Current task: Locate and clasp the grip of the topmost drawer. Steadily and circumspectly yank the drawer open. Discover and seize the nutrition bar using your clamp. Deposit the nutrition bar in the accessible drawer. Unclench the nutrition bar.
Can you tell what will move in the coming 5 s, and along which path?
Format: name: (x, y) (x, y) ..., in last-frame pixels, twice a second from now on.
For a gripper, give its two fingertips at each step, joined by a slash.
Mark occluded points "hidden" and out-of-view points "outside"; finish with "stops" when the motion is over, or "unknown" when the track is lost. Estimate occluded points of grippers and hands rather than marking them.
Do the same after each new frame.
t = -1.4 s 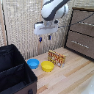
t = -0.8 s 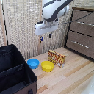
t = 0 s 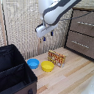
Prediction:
gripper: (52, 35)/(45, 40) (53, 33)/(47, 38) (55, 31)/(48, 36) (57, 30)/(51, 37) (59, 28)/(54, 36) (58, 26)/(54, 34) (61, 22)/(57, 31) (67, 20)/(63, 29) (73, 20)/(69, 29) (82, 20)/(78, 29) (88, 20)/(85, 29)

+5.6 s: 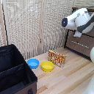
brown fabric drawer with silver handle: (84, 23) (84, 23) (83, 24) (81, 25) (80, 26) (79, 26) stops
gripper: (89, 22)/(86, 30) (90, 23)/(88, 28) (87, 24)/(87, 26) (80, 27)/(80, 29) (79, 27)/(77, 31) (78, 20)/(76, 29) (76, 20)/(74, 29) (72, 25)/(69, 34) (67, 30)/(65, 38) (64, 34)/(61, 42) (62, 37)/(59, 44)

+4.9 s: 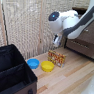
yellow and red nutrition bar box: (57, 59) (57, 59) (57, 59) (57, 59) (57, 59) (57, 59) (57, 59) (57, 59) (57, 58) (57, 54) (56, 47)
gripper: (63, 36)/(60, 43) (63, 38)/(59, 44) (65, 39)/(59, 45) (63, 42)/(57, 46) (59, 41)/(53, 45) (58, 44)/(52, 47) (59, 48)/(53, 52) (59, 54)/(53, 58) (59, 54)/(54, 57) (56, 54)/(54, 56) (56, 45)/(54, 46)

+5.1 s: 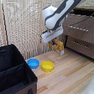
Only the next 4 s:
yellow and red nutrition bar box: (56, 46) (55, 34) (55, 21) (59, 8) (67, 0) (78, 0) (86, 0) (90, 0) (85, 13)
gripper: (56, 43)/(54, 44) (55, 31)/(52, 32) (55, 18)/(52, 19) (59, 4)/(57, 6) outside outside outside outside outside

